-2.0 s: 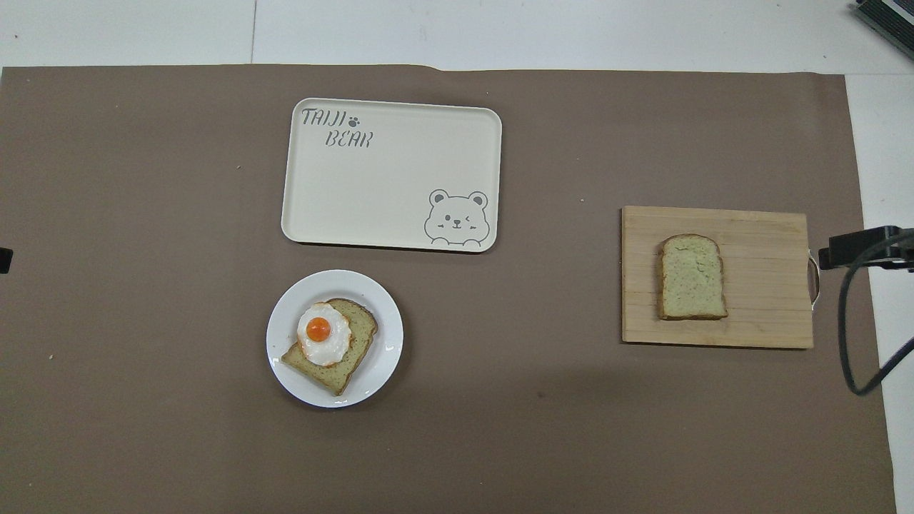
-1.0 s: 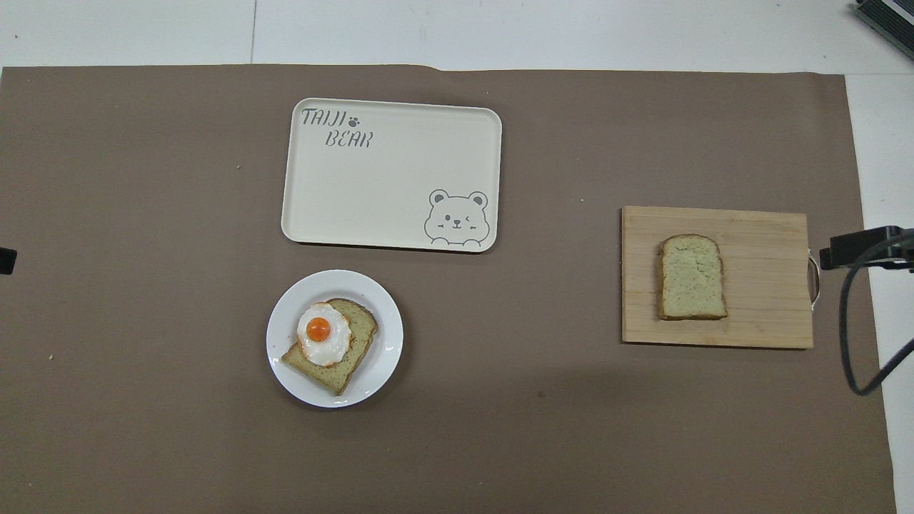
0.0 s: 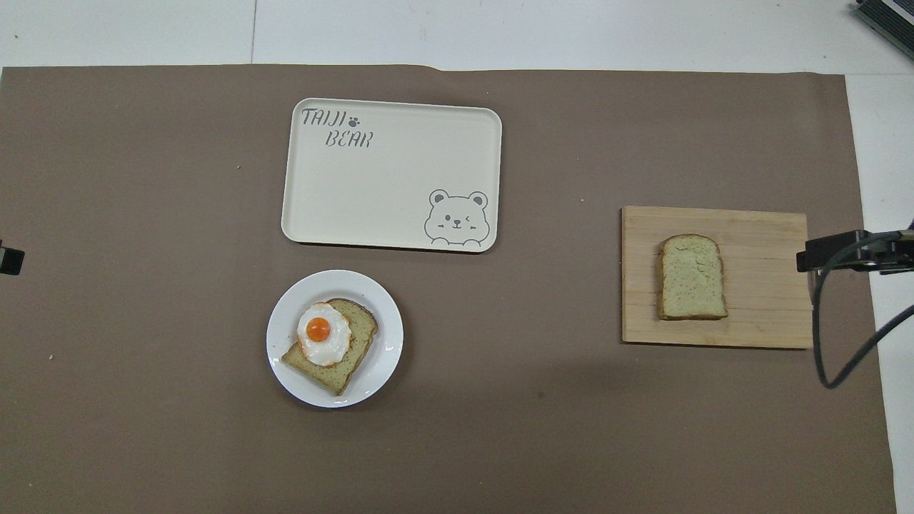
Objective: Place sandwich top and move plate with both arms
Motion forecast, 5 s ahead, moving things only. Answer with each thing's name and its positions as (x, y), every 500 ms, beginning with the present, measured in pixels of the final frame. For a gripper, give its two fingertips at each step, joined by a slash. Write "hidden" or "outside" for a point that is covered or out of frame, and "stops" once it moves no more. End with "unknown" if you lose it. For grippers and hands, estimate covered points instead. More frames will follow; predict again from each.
robot's right gripper: (882, 264)/(803, 262) (847, 259)/(775, 256) (816, 255)/(749, 252) (793, 254)/(731, 250) (785, 250)/(726, 244) (767, 250)/(712, 246) (757, 252)/(707, 249) (749, 267)/(702, 266) (743, 281)/(698, 278) (730, 284)/(699, 282) (715, 282)/(705, 281)

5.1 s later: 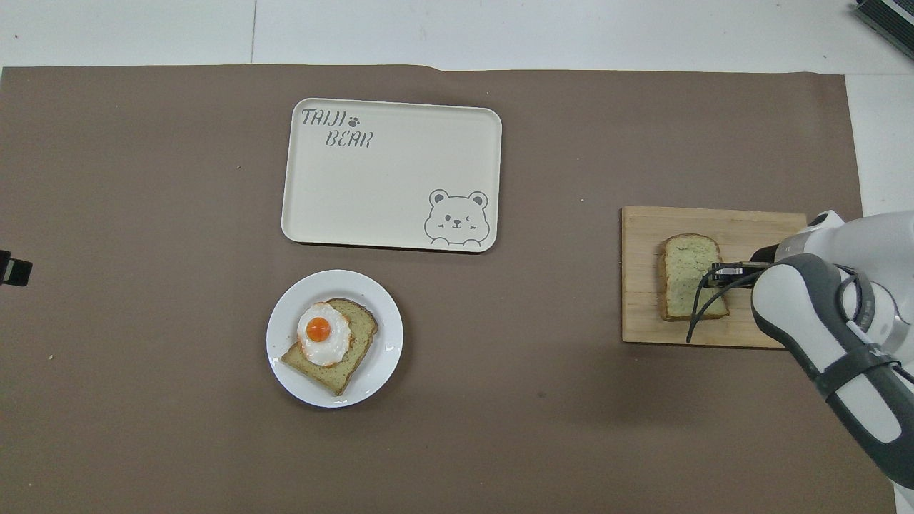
plain bread slice: (695, 277) (692, 271) (661, 261) (556, 276) (445, 303) (373, 331) (348, 340) stops
robot's left gripper: (17, 274)/outside (19, 275)/outside (20, 276)/outside (18, 277)/outside (19, 281)/outside (19, 283)/outside (19, 283)/outside (19, 283)/outside (20, 283)/outside (21, 284)/outside (40, 292)/outside
robot's right gripper: (715, 282)/(705, 281) (717, 269)/(713, 269) (697, 254)/(693, 254) (581, 281)/(576, 280) (465, 309)/(460, 308) (399, 341)/(394, 340) (372, 346)/(367, 346) (365, 348)/(361, 348) (395, 339)/(351, 336) (463, 303)/(407, 303) (567, 260)/(507, 262)

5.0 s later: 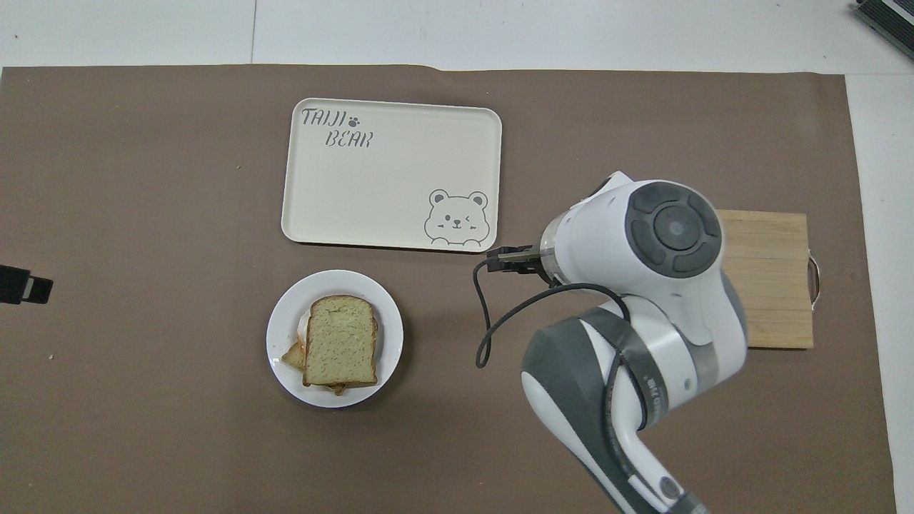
plain bread slice: (341, 341) (341, 341) (341, 341) (341, 341) (341, 341) (341, 341) (341, 341) (347, 344) (351, 348) (353, 296) (368, 211)
white round plate: (334, 338) (334, 338) (334, 338) (334, 338) (334, 338) (334, 338) (334, 338) (340, 341) (343, 344) (342, 294) (357, 211)
bread slice with fried egg: (330, 344) (330, 344) (330, 344) (330, 344) (330, 344) (330, 344) (330, 344) (335, 348) (337, 351) (337, 301) (353, 218)
robot's left gripper: (38, 292)/outside (128, 301)/(62, 292) (215, 305)/(167, 297) (259, 321)/(225, 313) (276, 323)/(250, 317) (282, 328)/(259, 322) (287, 329)/(270, 326) (294, 338)/(290, 337) (295, 339)/(293, 339) (288, 292)/(286, 292) (301, 210)/(299, 211)
robot's right gripper: (565, 261)/(505, 263) (679, 229)/(613, 233) (734, 240)/(662, 244) (805, 263)/(730, 259) (865, 291)/(793, 286) (903, 292)/(829, 283) outside/(858, 257) outside/(840, 259) outside/(841, 265) stops

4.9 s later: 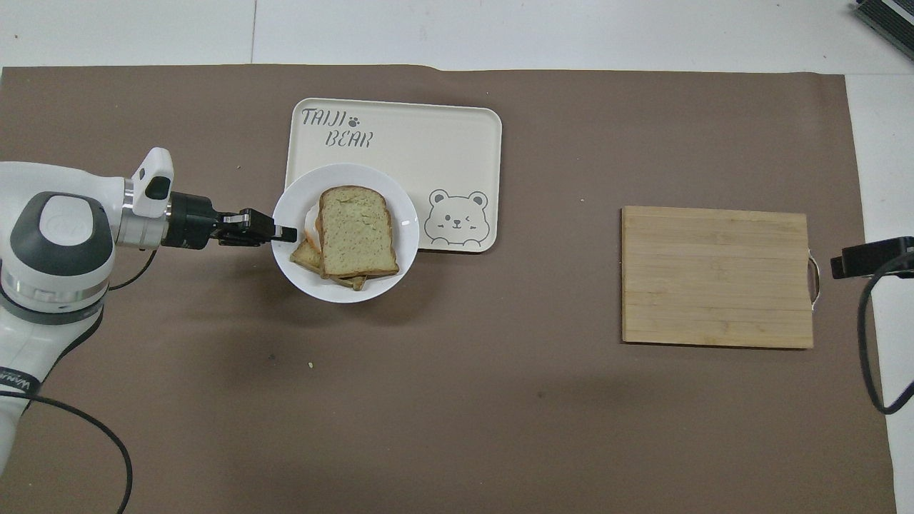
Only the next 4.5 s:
plain bread slice: (357, 233) (393, 161) (399, 163) stops
white round plate: (346, 233) (382, 161) (388, 164) stops
bread slice with fried egg: (341, 240) (380, 169) (388, 170) stops
robot's left gripper: (294, 235)/(293, 236) (334, 168)/(332, 170) (342, 171)/(340, 172) (348, 173)/(337, 178) (319, 174)/(280, 176) (240, 163)/(187, 151) (113, 177)/(39, 158) (8, 241)/outside outside outside

